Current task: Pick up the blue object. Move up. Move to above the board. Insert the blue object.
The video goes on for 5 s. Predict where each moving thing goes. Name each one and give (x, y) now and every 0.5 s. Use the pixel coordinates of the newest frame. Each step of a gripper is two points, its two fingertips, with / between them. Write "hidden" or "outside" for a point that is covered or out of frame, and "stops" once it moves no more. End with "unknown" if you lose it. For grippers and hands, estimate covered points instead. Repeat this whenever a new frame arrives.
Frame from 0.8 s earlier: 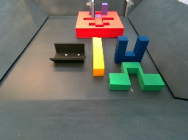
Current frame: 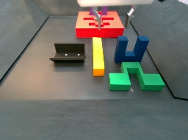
blue U-shaped block: (131, 50) (131, 50) (131, 50) (130, 50) (130, 49) (129, 49) (128, 48) (128, 47) (133, 31) (141, 8) hidden
gripper: (100, 28)/(125, 27) (102, 35)/(127, 34) (108, 41)/(131, 40) (108, 45)/(131, 44) (112, 45)/(126, 44) (114, 44)/(124, 44) (113, 44)/(123, 44) (113, 43)/(123, 43) (115, 30)/(126, 30) outside outside

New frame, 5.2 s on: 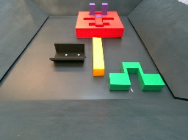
blue U-shaped block: hidden hidden hidden hidden (99, 0) (93, 6) (95, 11) (100, 12) (100, 13) stops
gripper: outside outside outside outside outside outside (81, 6)/(89, 6) (87, 6)/(95, 6) (87, 8)/(95, 7) stops

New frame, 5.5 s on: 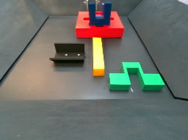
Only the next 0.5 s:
gripper: (87, 9)/(95, 9) (87, 13)/(94, 13)

